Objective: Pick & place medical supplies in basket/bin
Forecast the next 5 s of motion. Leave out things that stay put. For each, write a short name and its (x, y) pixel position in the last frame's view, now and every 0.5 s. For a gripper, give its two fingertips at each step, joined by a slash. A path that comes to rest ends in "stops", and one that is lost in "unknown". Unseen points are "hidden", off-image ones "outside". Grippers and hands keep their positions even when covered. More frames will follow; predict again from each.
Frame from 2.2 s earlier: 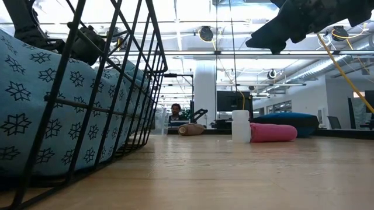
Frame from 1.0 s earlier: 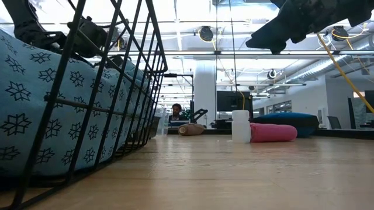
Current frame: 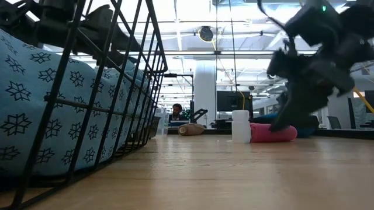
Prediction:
white plastic bottle: (241, 127) (237, 127) (233, 127) (233, 127) (233, 127) (229, 115) (224, 101) (218, 87) (216, 86) (215, 91) (208, 104)
pink bandage roll: (271, 132) (264, 132) (255, 132) (243, 132) (239, 132) stops
robot's left gripper: (140, 60)/(145, 48) (140, 59)/(145, 48) (140, 60)/(145, 48) (140, 60)/(145, 48) (140, 60)/(145, 48) (141, 59)/(145, 46) (163, 53)/(165, 43) (198, 61)/(199, 50) (219, 72)/(222, 63) (211, 89)/(215, 81) (213, 76)/(215, 68)
robot's right gripper: (273, 133)/(270, 134) (257, 151)/(258, 150) (252, 162)/(254, 156) (232, 151)/(235, 147) (232, 156)/(234, 151) (231, 151)/(232, 148) (221, 135)/(223, 134) (209, 105)/(210, 105) (205, 102)/(206, 103) (205, 109)/(206, 109) (199, 124)/(200, 122)

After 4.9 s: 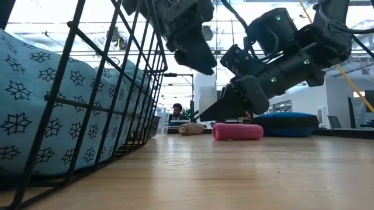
white plastic bottle: (208, 103) (209, 105) (209, 106) (209, 106) (209, 106) (210, 107) (210, 108) (210, 108) (202, 104) (180, 96) (158, 87)
robot's left gripper: (215, 74)/(217, 66) (213, 100)/(213, 97) (211, 97)/(211, 95) (211, 96)/(212, 94) (211, 96)/(212, 94) (211, 104)/(211, 102) (213, 103)/(214, 102) (213, 100)/(214, 99) (212, 98)/(213, 99) (195, 63)/(194, 62) (163, 67)/(164, 65)
robot's right gripper: (199, 125)/(200, 122) (200, 126)/(201, 123) (201, 127)/(202, 125) (201, 127)/(202, 125) (201, 127)/(201, 125) (201, 128)/(202, 125) (202, 129)/(203, 127) (202, 129)/(203, 127) (201, 128)/(202, 125) (201, 129)/(203, 127) (204, 133)/(205, 130)

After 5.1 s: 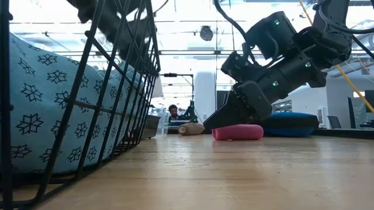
pink bandage roll: (238, 131) (238, 131) (238, 131) (238, 131) (238, 131) (238, 131) (238, 131) (238, 131) (238, 131) (236, 131) (233, 125)
robot's left gripper: (158, 77)/(160, 75) (148, 96)/(150, 95) (147, 105)/(149, 103) (144, 115)/(148, 114) (144, 116)/(148, 113) (144, 115)/(149, 113) (145, 112)/(151, 109) (154, 74)/(159, 68) (136, 65)/(139, 58) stops
robot's right gripper: (203, 132)/(205, 130) (203, 132)/(204, 129) (203, 132)/(204, 129) (202, 130)/(203, 128) (202, 130)/(203, 128) (202, 130)/(203, 128) (202, 130)/(203, 128) (214, 107)/(214, 106) (246, 114)/(246, 110) (243, 144)/(243, 138) (236, 132)/(236, 130)

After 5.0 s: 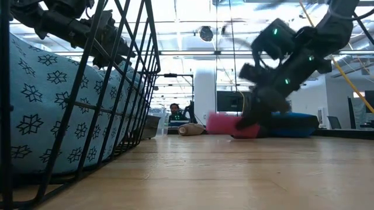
pink bandage roll: (233, 125) (203, 51) (202, 40) (204, 34) (204, 39) (193, 31) (179, 30) (165, 44) (147, 76) hidden hidden
robot's left gripper: (134, 64)/(137, 56) (142, 43)/(144, 32) (166, 13)/(164, 3) (200, 33)/(202, 25) (208, 35)/(210, 27) (197, 31)/(197, 28) (183, 26)/(184, 24) (171, 39)/(173, 39) (152, 68)/(154, 68) (137, 88)/(140, 88) (136, 93)/(142, 92)
robot's right gripper: (236, 132)/(236, 130) (204, 58)/(205, 60) (203, 43)/(204, 47) (203, 42)/(204, 46) (204, 43)/(204, 47) (204, 55)/(204, 59) (205, 55)/(205, 59) (208, 66)/(208, 71) stops

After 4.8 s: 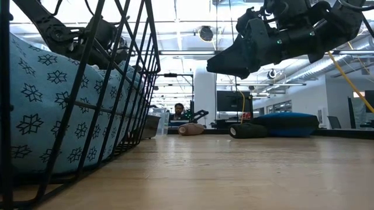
dark green bandage roll: (249, 131) (249, 131) (249, 131) (249, 131) (250, 131) (255, 131) (275, 132) (258, 122) (217, 61) (208, 38) (208, 34)
robot's left gripper: (137, 91)/(141, 90) (134, 94)/(143, 93) (134, 85)/(144, 82) (137, 51)/(143, 43) (139, 66)/(147, 58) (141, 73)/(149, 65) (141, 73)/(149, 65) (140, 74)/(149, 66) (151, 56)/(156, 44) (174, 36)/(175, 22) (205, 25)/(209, 10)
robot's right gripper: (207, 66)/(208, 71) (207, 66)/(207, 71) (210, 68)/(211, 72) (235, 101)/(238, 103) (245, 128)/(246, 124) (260, 131)/(255, 130) (293, 146)/(286, 144) (270, 138)/(269, 136) (208, 67)/(209, 70) (204, 46)/(205, 49) (204, 42)/(204, 45)

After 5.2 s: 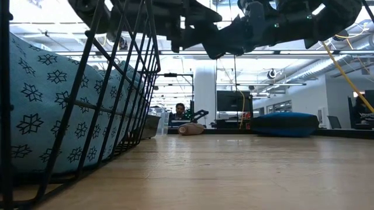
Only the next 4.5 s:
dark green bandage roll: (208, 34) (207, 36) (207, 36) (195, 30) (155, 36) hidden hidden hidden (146, 86) hidden
robot's left gripper: (215, 33)/(222, 17) (214, 27)/(222, 11) (215, 29)/(220, 19) (205, 23)/(207, 20) (165, 30)/(168, 29) (143, 77)/(147, 77) (142, 102)/(146, 101) (140, 105)/(146, 104) (142, 98)/(153, 96) (148, 86)/(158, 84)
robot's right gripper: (204, 43)/(205, 46) (204, 45)/(205, 48) (204, 43)/(205, 46) (204, 46)/(205, 50) (206, 50)/(206, 55) stops

